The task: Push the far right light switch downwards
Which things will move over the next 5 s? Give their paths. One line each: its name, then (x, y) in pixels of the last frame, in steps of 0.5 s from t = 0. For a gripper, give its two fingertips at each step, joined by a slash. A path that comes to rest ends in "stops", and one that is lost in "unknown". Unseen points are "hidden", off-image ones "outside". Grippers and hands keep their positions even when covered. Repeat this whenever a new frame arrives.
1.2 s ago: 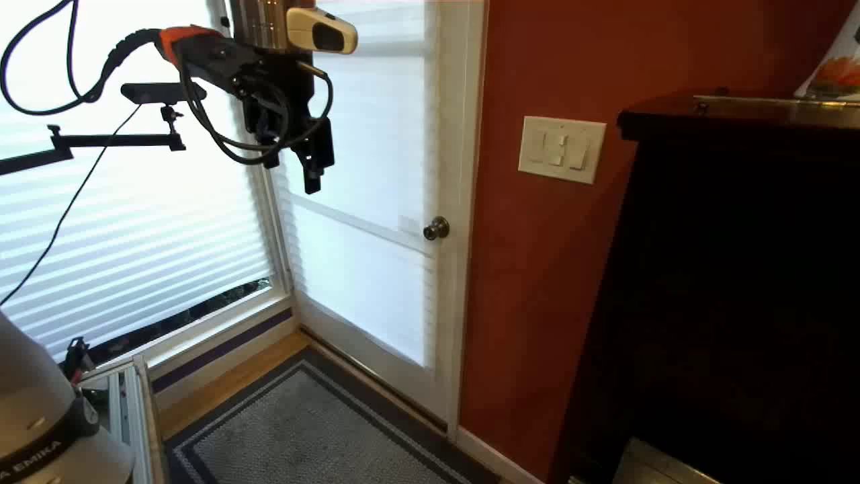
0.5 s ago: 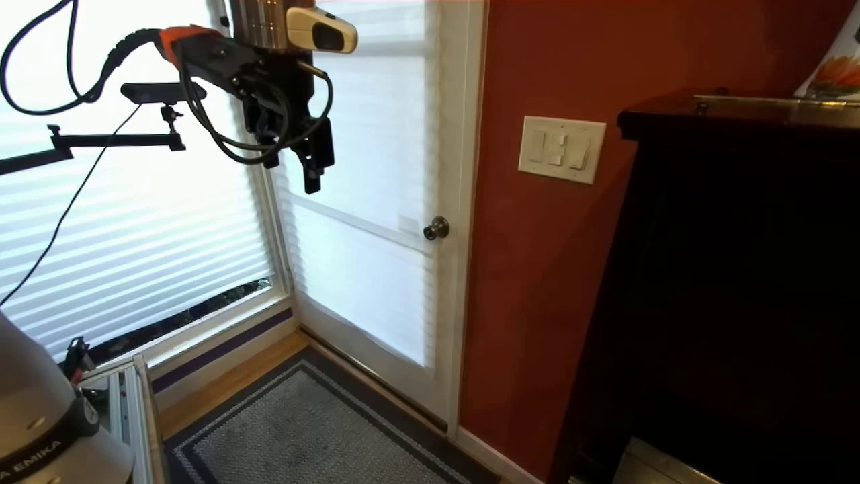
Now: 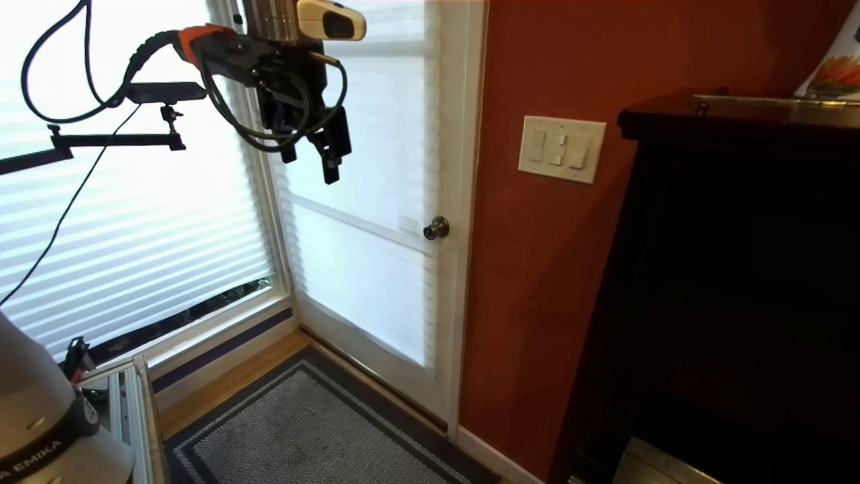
black two-finger gripper: (332, 182)/(289, 161) (420, 142)/(373, 146) (478, 140)/(433, 153) (533, 141)/(492, 161) (562, 147)/(535, 164) (569, 156)/(561, 162) (575, 162)/(572, 166) (579, 160)/(574, 164) (579, 161)/(575, 165) (578, 170)/(574, 173) (552, 182)/(541, 184)

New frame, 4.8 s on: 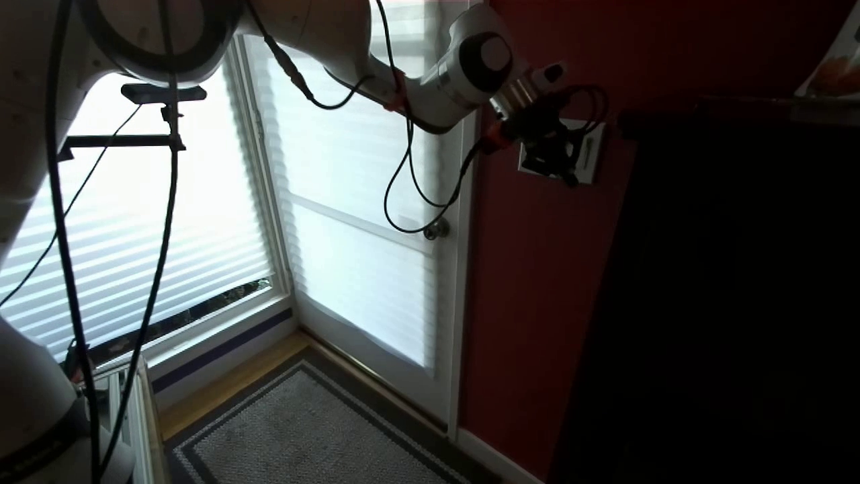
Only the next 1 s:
black two-finger gripper: (576, 183)/(571, 186) (515, 180)/(495, 182) (435, 170)/(407, 154)

